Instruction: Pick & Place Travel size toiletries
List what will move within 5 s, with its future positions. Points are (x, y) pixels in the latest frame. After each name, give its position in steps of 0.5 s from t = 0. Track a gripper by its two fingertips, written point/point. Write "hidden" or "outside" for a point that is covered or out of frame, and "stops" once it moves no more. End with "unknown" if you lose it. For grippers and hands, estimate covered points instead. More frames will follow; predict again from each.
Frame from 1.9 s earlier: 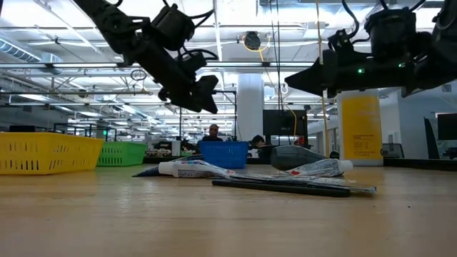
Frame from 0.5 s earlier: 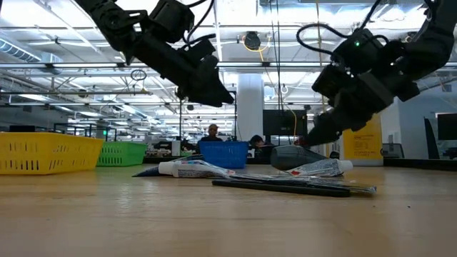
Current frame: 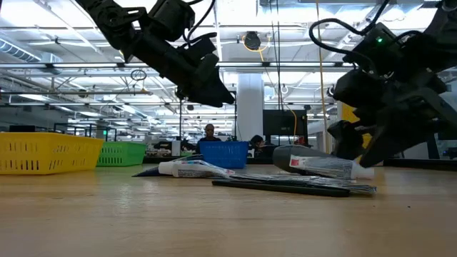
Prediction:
white toothpaste tube: (331, 168) (337, 171) (334, 152) (331, 134) (307, 129) (268, 134) (230, 138) hidden hidden hidden hidden
robot's left gripper: (225, 105)/(235, 102) (225, 106)/(234, 104) (227, 107)/(235, 105) (225, 109)/(234, 107) (188, 112)/(202, 118) (176, 105)/(191, 110) (173, 107)/(188, 113) (173, 107)/(188, 113) (174, 106)/(188, 113) (190, 106)/(204, 107) (231, 66)/(241, 51)
robot's right gripper: (359, 171)/(332, 173) (387, 187)/(357, 185) (379, 184)/(350, 181) (365, 154)/(359, 156) (292, 97)/(292, 99) (246, 120)/(248, 121) (230, 137)/(234, 138) (226, 139)/(234, 141) (233, 106)/(242, 109) (308, 118)/(309, 125) (324, 112)/(319, 118)

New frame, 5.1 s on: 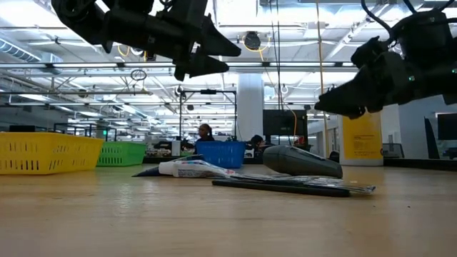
gray toiletry tube: (302, 162) (302, 162) (302, 162) (302, 162) (302, 162) (302, 162) (302, 162) (298, 156) (290, 141) (283, 126) (284, 127)
robot's left gripper: (231, 66)/(241, 52) (231, 69)/(241, 55) (231, 69)/(241, 55) (230, 71)/(240, 56) (228, 72)/(239, 58) (213, 87)/(222, 86) (175, 109)/(186, 111) (219, 94)/(234, 92) (276, 74)/(279, 68) (282, 118)/(290, 122) (283, 122)/(286, 124)
robot's right gripper: (324, 111)/(319, 117) (301, 90)/(296, 98) (301, 77)/(297, 83) (345, 92)/(341, 97) (312, 57)/(310, 59) (279, 85)/(277, 88) (289, 125)/(286, 134) (306, 174)/(299, 171) (294, 150)/(291, 151) (287, 134)/(284, 138) (288, 136)/(285, 140)

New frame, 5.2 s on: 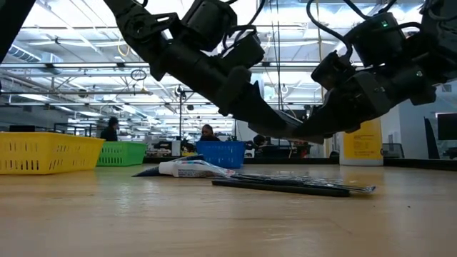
gray toiletry tube: (285, 127) (204, 121) (122, 114) (118, 131) hidden hidden hidden hidden hidden hidden hidden
robot's left gripper: (282, 124)/(286, 125) (204, 117)/(209, 119) (117, 113)/(128, 117) (112, 134)/(125, 136) (113, 146)/(126, 148) (113, 145)/(131, 147) (143, 114)/(160, 111) (209, 71)/(221, 56) (265, 86)/(272, 80) (252, 118)/(241, 119) (193, 167)/(179, 174)

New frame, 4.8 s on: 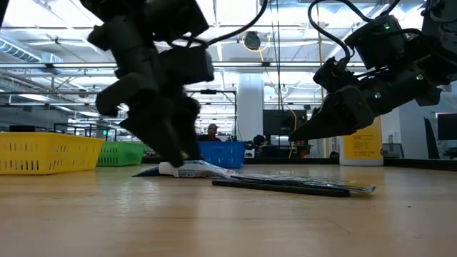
white toothpaste tube: (196, 169) (196, 169) (215, 160) (225, 133) (224, 123) (217, 132) (216, 140) hidden hidden hidden hidden
robot's left gripper: (202, 160)/(185, 166) (193, 177)/(184, 183) (216, 164)/(216, 164) (248, 122)/(249, 122) (218, 129)/(219, 129) (220, 133)/(224, 132) (225, 144)/(229, 143) (223, 144)/(234, 141) (228, 86)/(238, 82) (208, 91)/(222, 87) (216, 96)/(223, 86)

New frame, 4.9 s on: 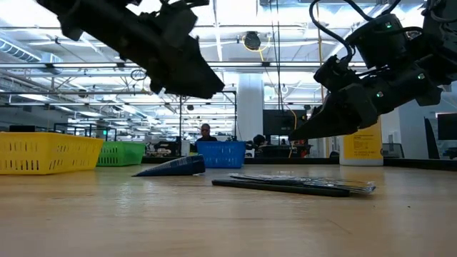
plastic-wrapped black comb: (303, 183) (303, 183) (301, 182) (304, 182) (317, 183) (322, 184) (323, 184) (324, 184) (323, 184) (317, 182) (311, 180)
robot's left gripper: (216, 94)/(225, 87) (233, 110)/(236, 99) (258, 172)/(259, 172) (252, 194)/(253, 194) (256, 196)/(257, 196) (264, 193)/(264, 193) (275, 183)/(276, 182) (307, 122)/(307, 122) (338, 133)/(338, 133) (325, 193)/(325, 193) (339, 187)/(339, 187)
robot's right gripper: (290, 140)/(287, 142) (349, 144)/(308, 140) (393, 195)/(322, 155) (348, 204)/(299, 157) (402, 185)/(346, 147) (376, 204)/(329, 164) (339, 169)/(309, 139) (421, 167)/(354, 145) (416, 173)/(374, 198) (365, 177)/(345, 202) (358, 175)/(340, 200)

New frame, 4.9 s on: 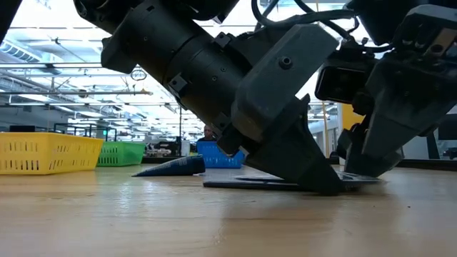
plastic-wrapped black comb: (311, 181) (309, 180) (316, 170) (308, 161) (291, 146) (261, 54) (248, 58) (242, 62) (235, 60) hidden hidden
robot's left gripper: (339, 187)/(339, 187) (340, 187)/(340, 187) (340, 194)/(341, 194) (341, 195)/(343, 195) outside outside (241, 26)/(243, 6) (236, 76)/(241, 60) (240, 67)/(240, 65) outside outside
robot's right gripper: (356, 180)/(339, 203) (362, 169)/(343, 203) (364, 141)/(344, 186) (356, 172)/(347, 187) (342, 180)/(340, 180) (284, 72)/(283, 73) (278, 65)/(277, 66) (274, 69)/(273, 70) (282, 70)/(278, 74) (320, 62)/(286, 86) (315, 43)/(283, 71)

